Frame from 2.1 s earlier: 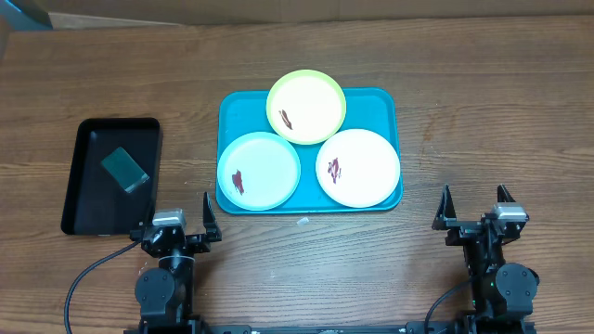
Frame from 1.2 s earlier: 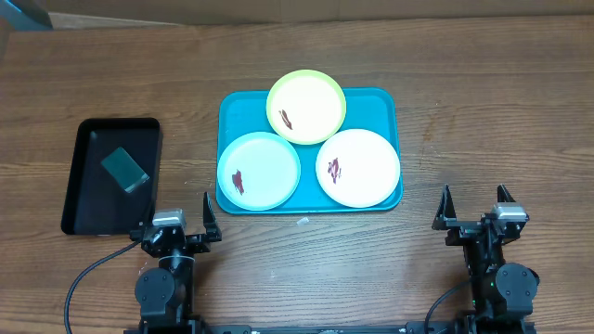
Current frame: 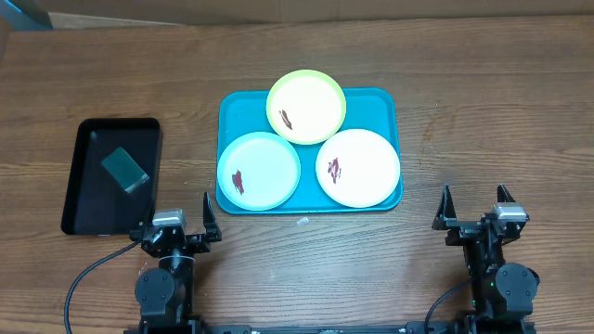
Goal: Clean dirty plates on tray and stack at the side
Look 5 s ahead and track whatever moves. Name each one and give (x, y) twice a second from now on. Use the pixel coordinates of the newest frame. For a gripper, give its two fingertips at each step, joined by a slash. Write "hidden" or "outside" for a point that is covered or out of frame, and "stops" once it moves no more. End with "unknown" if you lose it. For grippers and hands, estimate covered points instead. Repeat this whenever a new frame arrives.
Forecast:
robot's left gripper: (154, 200)/(204, 194) (154, 200)/(204, 194) (156, 179)/(211, 186) (113, 175)/(178, 171) (112, 136)/(173, 133) (89, 160)/(137, 139) (79, 186)/(114, 151) (112, 192)/(142, 163) (109, 178)/(138, 152) stops

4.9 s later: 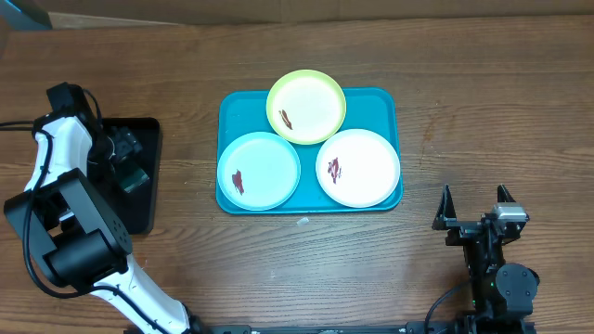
green sponge: (124, 170) (127, 172) (131, 174) (130, 175) (130, 175) (131, 175) (107, 151) (121, 164) (84, 127) (88, 133) (92, 138)
robot's left gripper: (106, 178)/(137, 154) (116, 184)/(145, 161) (126, 173)/(129, 170) (118, 188)/(145, 168) (123, 182)/(139, 169) (129, 175)/(130, 175) (103, 146)/(103, 146) (121, 163)/(122, 163) (80, 124)/(80, 124) (130, 160)/(130, 160) (102, 145)/(102, 144)

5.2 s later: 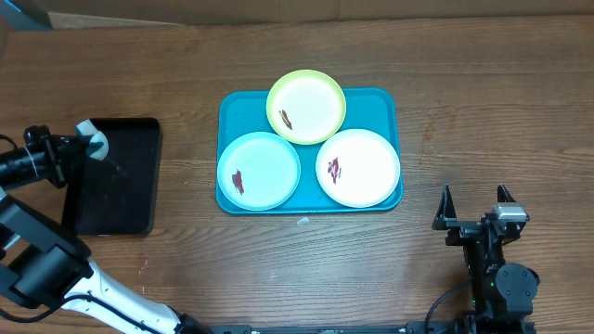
green sponge: (94, 140) (92, 137) (91, 135) (91, 135) (91, 135) (91, 135) (93, 138) (95, 142) (90, 124) (100, 129) (112, 141)
robot's left gripper: (101, 139)/(101, 139) (99, 134)/(99, 134) (99, 134)/(99, 134) (99, 134)/(99, 134) (99, 134)/(99, 134) (99, 134)/(99, 134) (97, 127)/(96, 126) (103, 140)/(103, 140) (106, 147)/(106, 147) (109, 163)/(109, 163) (108, 145)/(108, 145)

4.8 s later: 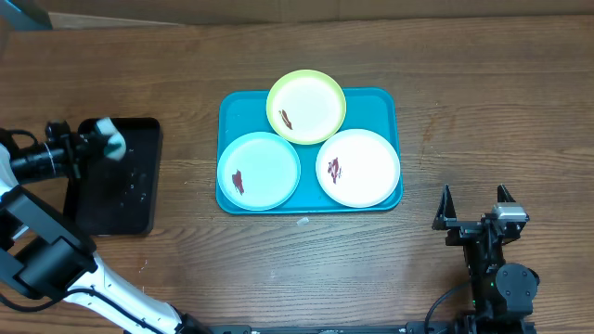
green sponge: (111, 139) (114, 145) (108, 154) (106, 109) (103, 120) (100, 131) (109, 141) (164, 145) (219, 149) (263, 156) (263, 173)
robot's left gripper: (118, 137)/(117, 136) (122, 140)/(122, 139) (114, 158)/(114, 158) (112, 109)/(112, 109) (87, 123)/(87, 122) (98, 138)/(98, 138) (125, 162)/(125, 162) (81, 103)/(81, 103) (221, 113)/(221, 113) (267, 153)/(268, 153) (264, 176)/(271, 174)
robot's right gripper: (445, 186)/(498, 186) (445, 186)/(498, 186) (445, 186)/(498, 186) (445, 186)/(498, 186) (445, 186)/(498, 186) (445, 186)/(498, 186) (445, 186)/(498, 186) (445, 186)/(498, 186) (430, 188)/(482, 176) (430, 191)/(485, 164) (403, 129)/(434, 90)

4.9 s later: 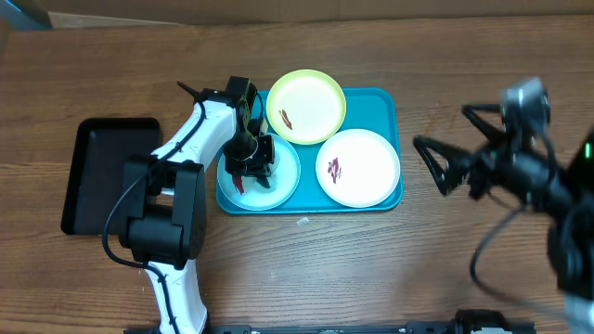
robot's left gripper: (267, 175)/(267, 175) (243, 172)/(278, 166) (211, 128)/(239, 121) (178, 139)/(208, 127) (180, 138)/(209, 127) (181, 137)/(207, 126) (183, 137)/(206, 127) (183, 137)/(206, 127) (195, 135)/(211, 128) (221, 144)/(257, 134) (243, 155)/(270, 146)
robot's right gripper: (414, 138)/(455, 103) (378, 115)/(409, 102) (359, 108)/(404, 111) (303, 114)/(330, 113) (291, 138)/(312, 135) (285, 157)/(305, 154) (288, 158)/(304, 154) (290, 161)/(305, 157) (295, 159)/(299, 158) (296, 158)/(296, 158) (295, 154)/(295, 154)

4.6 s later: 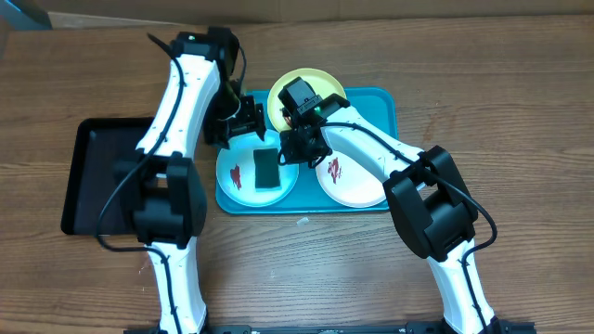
green sponge: (266, 168) (266, 166) (266, 164) (265, 163) (260, 164) (249, 159) (236, 145) (237, 139) (225, 138) (213, 137) (176, 114)
light blue plate: (257, 168) (257, 165) (258, 162) (258, 159) (256, 159) (255, 159) (255, 159) (255, 159) (255, 160) (254, 161) (259, 132)
robot's left gripper: (230, 147)/(262, 138) (239, 156)/(266, 147) (257, 155)/(283, 149) (258, 170)/(279, 165) (264, 168)/(264, 168) (234, 165)/(234, 165) (220, 150)/(220, 150) (249, 146)/(250, 146) (232, 165)/(232, 165) (208, 133)/(209, 133) (174, 104)/(175, 104)
robot's right gripper: (295, 157)/(295, 157) (296, 153)/(296, 153) (298, 151)/(298, 151) (297, 152)/(297, 152) (296, 152)/(296, 152) (296, 152)/(296, 152) (295, 153)/(295, 153) (296, 153)/(296, 153) (294, 155)/(294, 155) (294, 154)/(294, 154) (300, 129)/(300, 129)

